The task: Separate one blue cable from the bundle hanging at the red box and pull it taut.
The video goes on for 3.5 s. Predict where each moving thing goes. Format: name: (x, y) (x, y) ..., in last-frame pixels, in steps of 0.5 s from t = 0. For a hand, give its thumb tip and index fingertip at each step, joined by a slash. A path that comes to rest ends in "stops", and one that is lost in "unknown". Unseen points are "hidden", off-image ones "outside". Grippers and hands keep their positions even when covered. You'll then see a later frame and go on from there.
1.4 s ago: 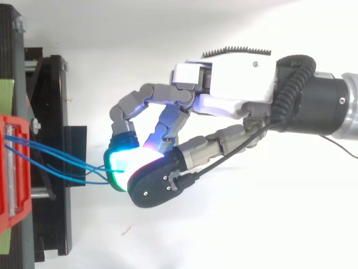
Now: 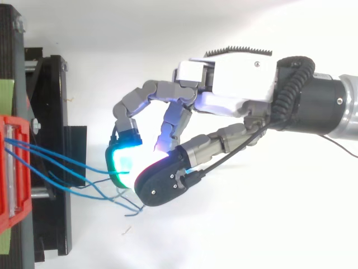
blue cable: (95, 170) (100, 167) (101, 168) (103, 170) (103, 175) stops
blue cable: (83, 179) (72, 159) (72, 164) (72, 169) (72, 172) stops
blue cable: (76, 193) (65, 183) stops
robot hand: (139, 193)/(125, 185) (140, 187)/(126, 178) (143, 187)/(130, 179) (145, 189)/(133, 180) (145, 196)/(133, 183) stops

